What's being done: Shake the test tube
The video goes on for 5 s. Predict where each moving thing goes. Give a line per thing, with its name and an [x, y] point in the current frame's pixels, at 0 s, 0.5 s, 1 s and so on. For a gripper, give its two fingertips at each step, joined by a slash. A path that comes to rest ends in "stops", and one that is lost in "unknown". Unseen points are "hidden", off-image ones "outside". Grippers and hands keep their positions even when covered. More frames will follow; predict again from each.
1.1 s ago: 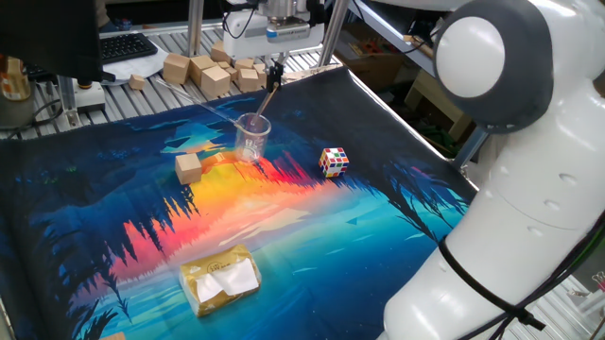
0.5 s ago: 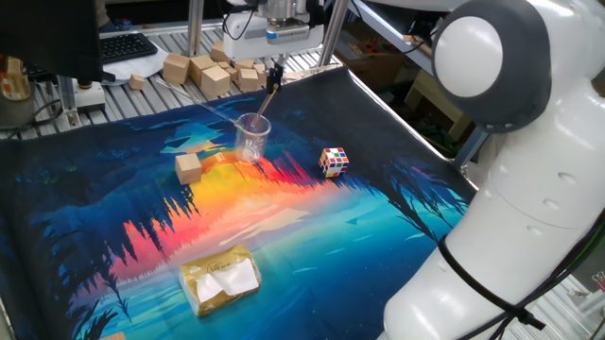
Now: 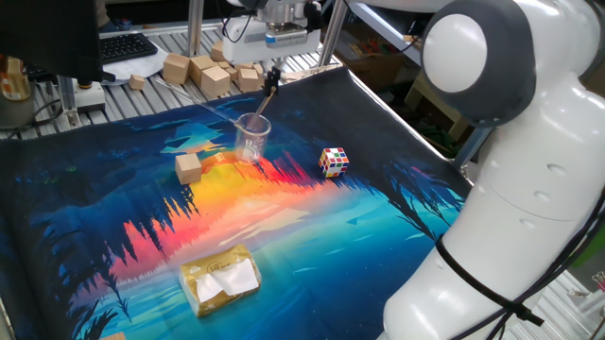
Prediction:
glass test tube: [261, 110] [260, 114] [259, 118] [258, 121] [256, 126] [255, 130] [253, 132] stops
gripper: [272, 95]/[270, 96] [270, 99]/[268, 99] [269, 102]/[267, 102] [268, 107]/[266, 108] [267, 110]/[265, 111] [263, 116]/[261, 117] [260, 118]/[258, 118] stops

